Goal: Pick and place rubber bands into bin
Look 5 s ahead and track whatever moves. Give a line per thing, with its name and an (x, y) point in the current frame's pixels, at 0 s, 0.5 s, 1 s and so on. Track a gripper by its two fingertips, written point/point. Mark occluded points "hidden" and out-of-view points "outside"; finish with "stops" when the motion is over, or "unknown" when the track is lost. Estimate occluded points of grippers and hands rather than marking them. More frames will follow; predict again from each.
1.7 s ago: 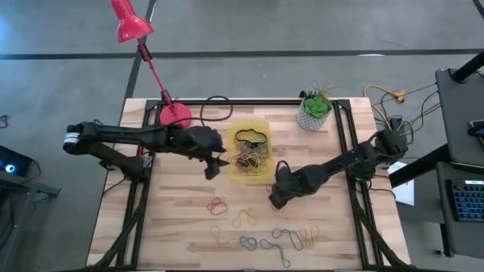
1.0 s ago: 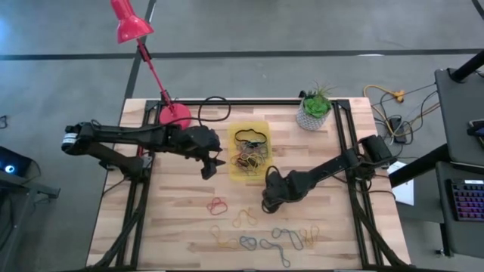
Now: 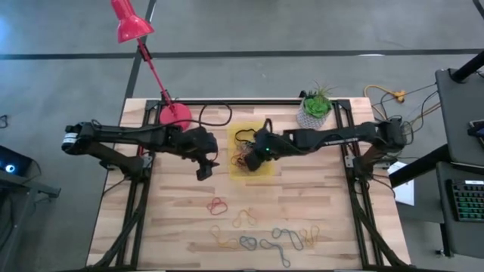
red rubber band: (217, 206) (217, 206) (217, 206) (217, 207) (217, 207) (230, 177) hidden hidden (244, 162) stops
robot's left gripper: (217, 151)/(219, 163) (205, 174)/(205, 185) (215, 195)/(214, 207) (220, 199)/(220, 210) (213, 202)/(213, 202) (231, 174)/(231, 174) (252, 146)/(252, 149) (245, 168)/(246, 180) (232, 181)/(235, 192) stops
robot's right gripper: (251, 154)/(252, 153) (250, 179)/(255, 170) (267, 198)/(273, 188) (270, 200)/(276, 190) (271, 198)/(277, 188) (271, 194)/(277, 185) (278, 202)/(284, 193) (311, 234)/(319, 225) (311, 253)/(321, 249) (309, 245)/(318, 241) (309, 238)/(309, 238)

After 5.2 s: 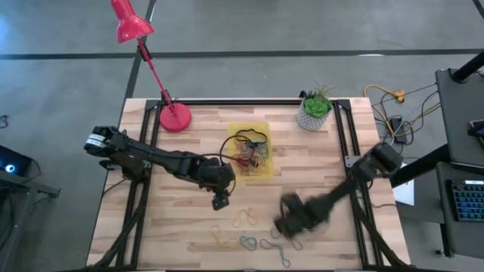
yellow rubber band: hidden (261, 166) (252, 155) (250, 151) stops
yellow rubber band: (223, 238) (223, 238) (223, 238) (223, 238) (223, 238) (223, 234) (221, 216) (219, 215) (219, 215) (219, 215) (222, 196)
robot's left gripper: (228, 183)/(231, 194) (213, 185)/(216, 196) (207, 190)/(209, 201) (219, 223)/(213, 234) (225, 239)/(218, 249) (219, 238)/(217, 241) (215, 220)/(215, 220) (231, 162)/(231, 162) (216, 200)/(215, 202) (216, 201)/(214, 209) (220, 200)/(219, 202)
robot's right gripper: (289, 217)/(289, 217) (258, 157)/(258, 157) (253, 159)/(255, 157) (261, 204)/(262, 193) (263, 213)/(265, 201) (263, 213)/(265, 201) (263, 213)/(265, 201) (275, 207)/(279, 197) (285, 216)/(290, 206) (285, 212)/(290, 202) (285, 211)/(290, 201)

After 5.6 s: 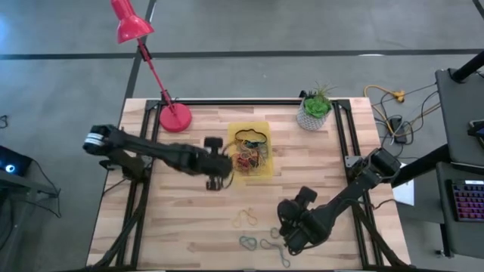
robot's left gripper: (226, 162)/(226, 162) (219, 167)/(219, 167) (222, 172)/(220, 178) (224, 162)/(223, 168) (226, 168)/(224, 172) (229, 162)/(228, 164) (226, 165)/(224, 168) (224, 167)/(223, 168) (219, 167)/(219, 167) (221, 162)/(221, 162) (223, 160)/(221, 165)

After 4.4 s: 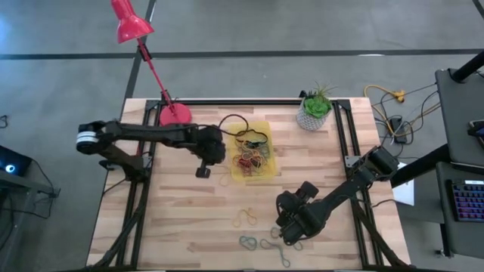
yellow rubber band: (226, 175) (226, 175) (226, 175) (226, 175) (226, 174) (227, 172) (227, 170) (228, 167) (228, 163) (239, 153) (253, 147)
robot's left gripper: (220, 162)/(220, 162) (223, 161)/(221, 166) (222, 163)/(220, 167) (220, 167)/(220, 167) (222, 168)/(222, 168) (224, 165)/(224, 165) (230, 163)/(229, 170) (228, 168)/(227, 172) (222, 169)/(222, 169) (240, 146)/(240, 146) (250, 141)/(250, 142)

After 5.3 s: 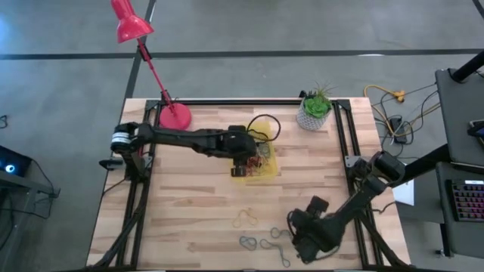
grey-blue rubber band: (287, 237) (287, 237) (287, 237) (286, 238) hidden hidden (255, 156) stops
robot's left gripper: (249, 149)/(249, 155) (240, 176)/(239, 184) (225, 183)/(226, 191) (225, 184)/(225, 192) (224, 185)/(224, 193) (212, 180)/(213, 188) (206, 180)/(207, 188) (208, 182)/(210, 190) (234, 202)/(235, 210) (233, 214)/(234, 222) (236, 217)/(237, 225)
robot's right gripper: (299, 222)/(304, 212) (292, 232)/(295, 221) (289, 238)/(291, 227) (282, 237)/(285, 227) (284, 232)/(284, 231) (262, 178)/(262, 178) (255, 146)/(255, 146) (260, 171)/(264, 165) (272, 212)/(275, 202) (290, 229)/(294, 219) (290, 229)/(295, 219)

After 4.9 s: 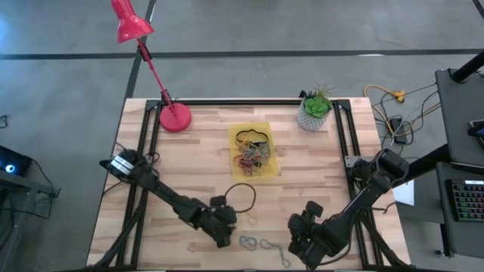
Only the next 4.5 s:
yellow rubber band: (245, 218) (246, 216) (247, 215) (249, 214) (253, 211) (255, 210) (254, 209) (258, 200) (261, 167) (258, 155)
robot's left gripper: (235, 220)/(236, 228) (238, 212)/(240, 219) (244, 213)/(244, 213) (258, 199)/(258, 199) (253, 196)/(253, 196) (256, 201)/(256, 210) (257, 202)/(257, 209) (259, 197)/(259, 197) (265, 149)/(265, 149) (254, 149)/(256, 153)

